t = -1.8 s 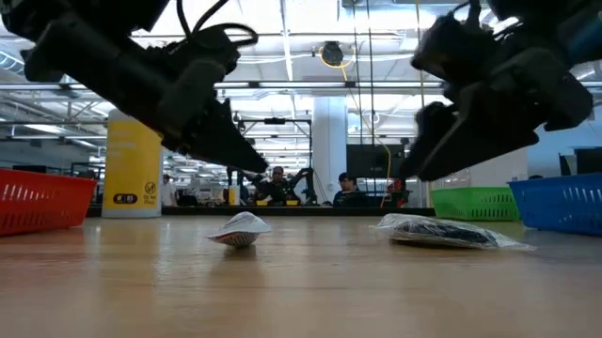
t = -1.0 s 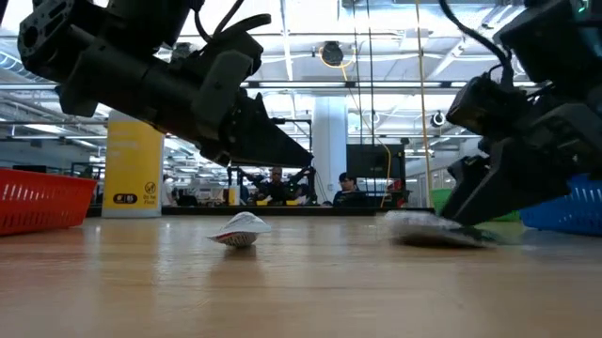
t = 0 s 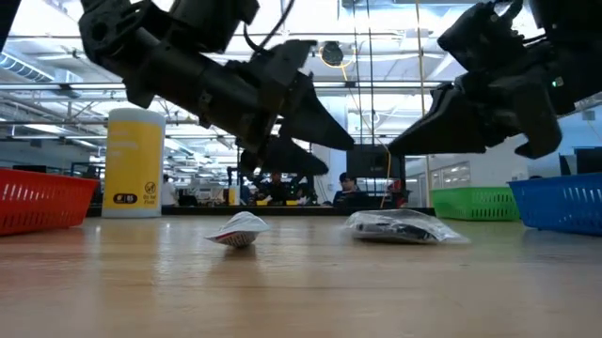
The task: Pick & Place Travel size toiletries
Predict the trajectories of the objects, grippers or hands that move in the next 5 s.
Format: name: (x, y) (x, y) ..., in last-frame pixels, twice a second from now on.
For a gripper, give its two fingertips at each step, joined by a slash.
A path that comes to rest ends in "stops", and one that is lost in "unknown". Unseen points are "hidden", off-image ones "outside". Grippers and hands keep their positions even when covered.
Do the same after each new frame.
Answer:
clear plastic packet with black item: (404, 227) (393, 226) (386, 216) (383, 193) (381, 170) (344, 142) (258, 106) (171, 71) (53, 95) (21, 133) (19, 156)
robot's left gripper: (329, 166)/(349, 141) (329, 169)/(347, 148) (330, 168)/(346, 148) (332, 166)/(351, 140) (345, 159)/(362, 121) (367, 139)/(376, 100) (360, 153)/(363, 147) (239, 64)/(239, 59) (48, 74)/(49, 72) (23, 128)/(26, 127) (14, 139)/(25, 135)
robot's right gripper: (393, 146)/(393, 146) (395, 204)/(391, 206) (391, 198)/(391, 198) (390, 137)/(390, 137) (387, 128)/(387, 128) (386, 125)/(386, 125) (389, 127)/(387, 123) (398, 120)/(392, 113) (395, 118)/(390, 112) (389, 118)/(385, 111) (386, 116)/(383, 110)

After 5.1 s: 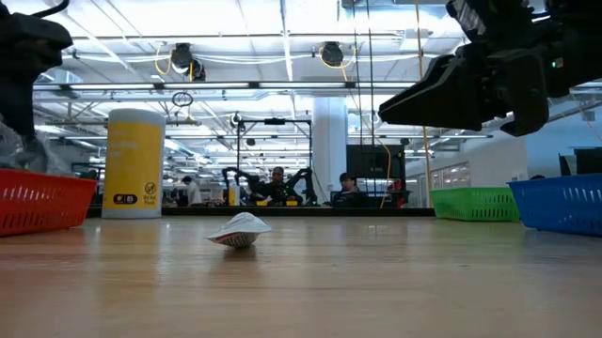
robot's left gripper: (11, 142)/(26, 137) (5, 122)/(39, 107) (2, 166)/(19, 160) (16, 164)/(19, 162) (148, 52)/(148, 51) (210, 116)/(210, 115) (230, 152)/(230, 151) (203, 182)/(201, 181) (225, 211)/(223, 211) (224, 204)/(222, 203) (204, 229)/(202, 228)
robot's right gripper: (386, 116)/(383, 110) (386, 116)/(383, 110) (387, 119)/(384, 113) (385, 120)/(381, 115) (398, 113)/(376, 121) (275, 184)/(290, 183) (276, 176)/(299, 180) (269, 216)/(278, 208) (290, 246)/(296, 233) (284, 208)/(273, 190) (284, 218)/(280, 209)

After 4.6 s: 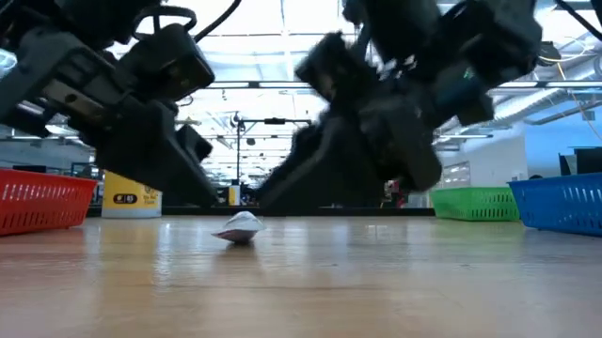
small white and purple toothpaste tube: (240, 228) (239, 228) (238, 229) (237, 229) (261, 229) (279, 229) stops
robot's left gripper: (210, 199)/(208, 198) (218, 227)/(216, 226) (274, 173)/(273, 172) (216, 168)/(215, 167) (234, 233)/(234, 233) (259, 219)/(258, 219) (221, 232)/(221, 232) stops
robot's right gripper: (279, 212)/(268, 197) (294, 228)/(289, 218) (338, 221)/(341, 209) (304, 209)/(306, 195) (305, 208)/(299, 194) (310, 204)/(292, 192) (280, 226)/(273, 208) (281, 232)/(273, 215) (298, 239)/(291, 225) (292, 220)/(285, 210) (291, 235)/(284, 222)

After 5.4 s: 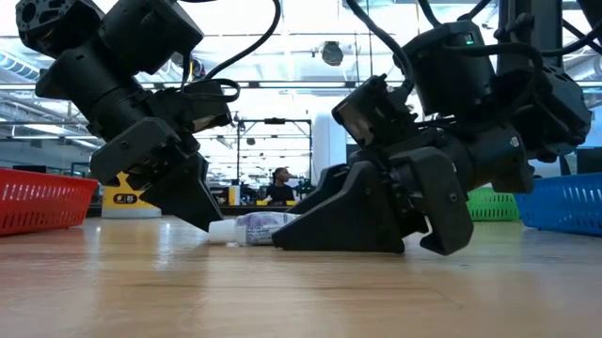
small white and purple toothpaste tube: (277, 229) (277, 229) (277, 229) (289, 201) (319, 130) (402, 132) (498, 153) (594, 174) hidden hidden hidden
robot's right gripper: (293, 243)/(286, 229) (291, 241)/(287, 230) (291, 239)/(287, 231) (289, 235)/(286, 228) (298, 149)/(295, 151) (446, 66)/(443, 77) outside (580, 150)/(589, 152) (584, 180)/(593, 180) (582, 176)/(593, 178) (536, 71)/(520, 93)

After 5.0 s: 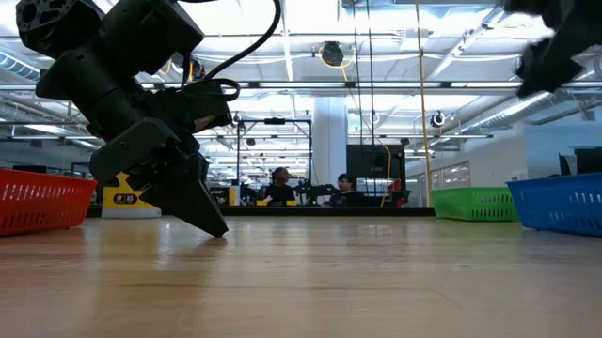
robot's left gripper: (222, 231)/(221, 231) (227, 228)/(226, 228) (236, 222)/(235, 222) (271, 141)/(271, 140) (192, 62)/(191, 60) (151, 63)/(149, 62) (141, 76)/(141, 76) (154, 95)/(153, 94) (150, 88)/(149, 87) stops
robot's right gripper: (536, 71)/(520, 93) (491, 41)/(474, 52) (508, 56)/(498, 61) (521, 69)/(511, 73) (522, 66)/(512, 71) (523, 67)/(512, 72) (523, 68)/(513, 72) (523, 68)/(513, 73) (523, 69)/(513, 73) (523, 69)/(513, 73) (523, 61)/(512, 66)

